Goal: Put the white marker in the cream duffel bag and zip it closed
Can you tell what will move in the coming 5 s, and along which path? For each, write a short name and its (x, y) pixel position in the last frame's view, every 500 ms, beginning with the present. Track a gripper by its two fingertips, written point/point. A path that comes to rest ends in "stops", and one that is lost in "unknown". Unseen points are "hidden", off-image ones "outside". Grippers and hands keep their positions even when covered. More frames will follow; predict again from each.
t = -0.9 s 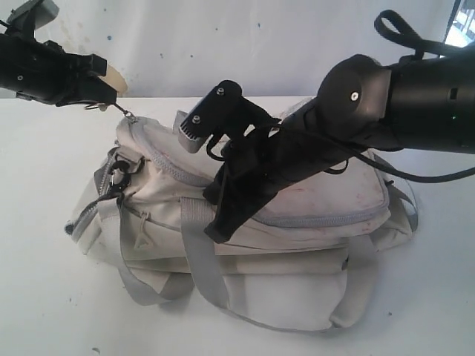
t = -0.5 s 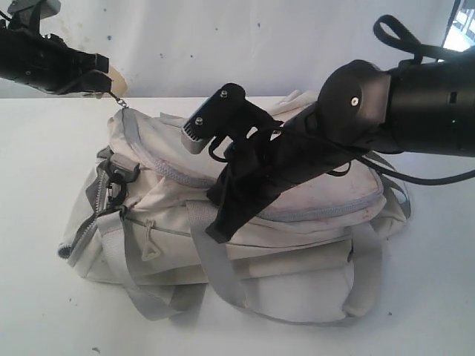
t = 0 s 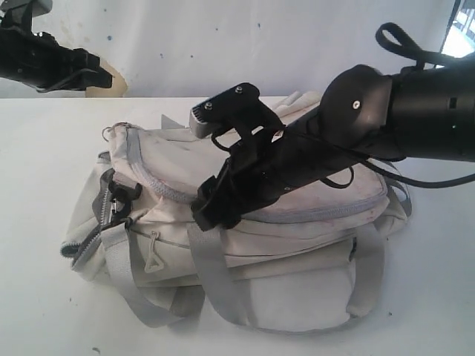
robot's left gripper: (90, 84)/(117, 83) (14, 116)/(51, 117) outside/(19, 114) outside outside outside outside outside outside outside outside
robot's right gripper: (197, 213)/(230, 186) (202, 180)/(248, 174) (339, 171)/(357, 172) (452, 171)/(452, 171) (471, 176)/(471, 176) outside outside outside outside outside outside

